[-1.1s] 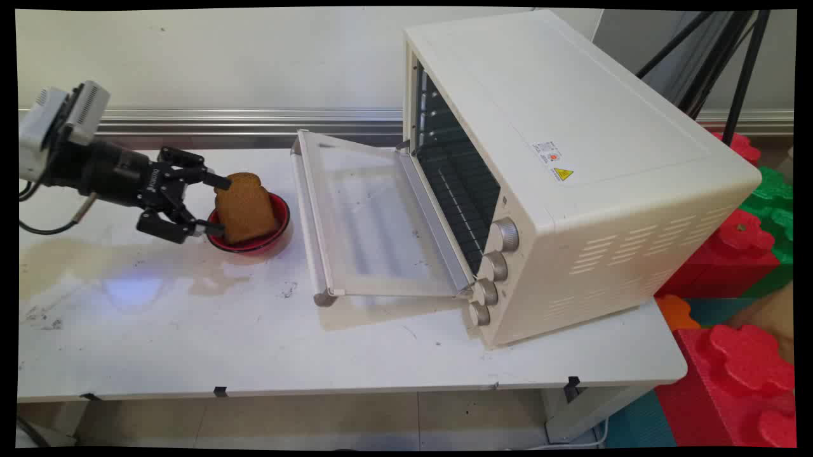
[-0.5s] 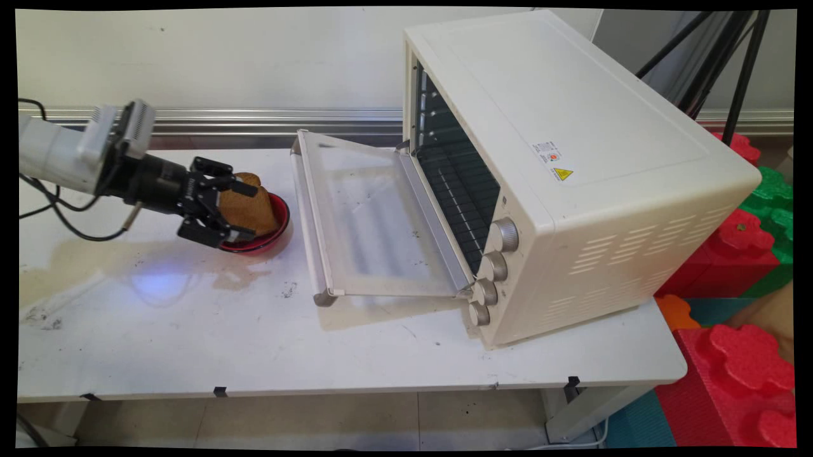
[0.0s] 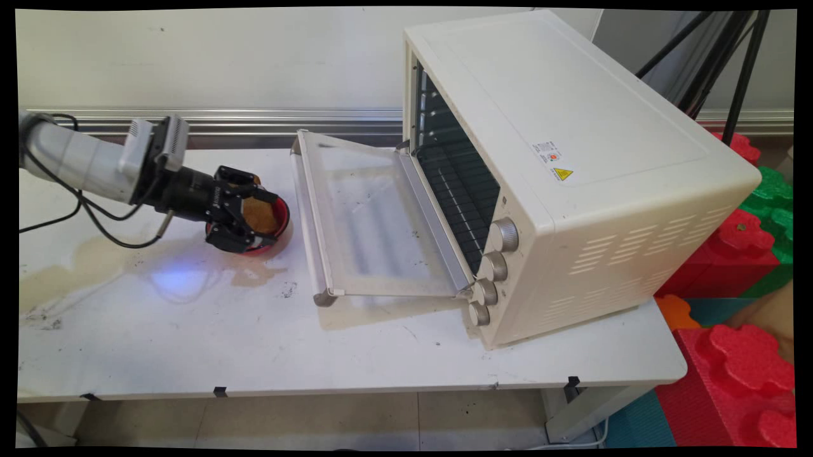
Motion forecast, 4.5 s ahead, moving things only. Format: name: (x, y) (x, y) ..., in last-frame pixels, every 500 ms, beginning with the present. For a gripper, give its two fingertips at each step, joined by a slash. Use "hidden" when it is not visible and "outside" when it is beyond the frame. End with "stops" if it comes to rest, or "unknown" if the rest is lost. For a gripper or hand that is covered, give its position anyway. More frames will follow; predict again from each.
glass oven door with handle: (370, 217) (370, 217) (370, 217) (371, 213) (372, 208) (379, 198) (386, 191) (389, 188) (390, 187) (396, 183)
black two-finger gripper: (277, 198)/(274, 241) (290, 206)/(290, 242) (300, 225)/(300, 230) (309, 216)/(309, 221) (319, 207)/(319, 212) (331, 187)/(331, 192) (341, 172)/(341, 177) (345, 167)/(345, 172) (346, 164)/(346, 169) (351, 155)/(351, 161)

